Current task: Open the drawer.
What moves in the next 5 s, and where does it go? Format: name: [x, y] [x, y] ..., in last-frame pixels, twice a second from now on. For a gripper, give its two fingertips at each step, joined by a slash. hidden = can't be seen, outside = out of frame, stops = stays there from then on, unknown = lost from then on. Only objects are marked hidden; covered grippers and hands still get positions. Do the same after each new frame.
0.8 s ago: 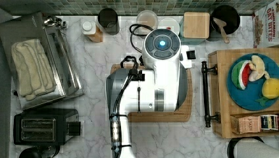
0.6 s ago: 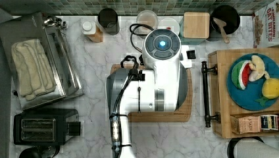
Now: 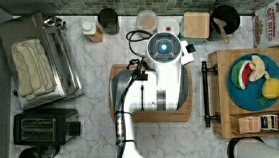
wooden drawer with black handle: [234, 94] [234, 94] [234, 94] [234, 94] [234, 94] [234, 94] [234, 94] [233, 94] [233, 94] [232, 94] [221, 94]
gripper: [172, 75]/[151, 67] [183, 74]/[161, 75] [208, 75]/[186, 76] [221, 84]/[199, 83] [211, 89]/[191, 88] [214, 83]/[194, 85] [217, 87]/[197, 87] [214, 91]/[195, 91] [208, 91]/[190, 92] [207, 93]/[189, 92] [198, 92]/[180, 89]

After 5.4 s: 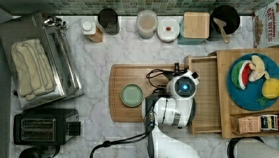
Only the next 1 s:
wooden drawer with black handle: [210, 95] [199, 95] [193, 95]
gripper: [181, 91]/[164, 89] [161, 92]/[145, 92] [161, 92]/[144, 92]

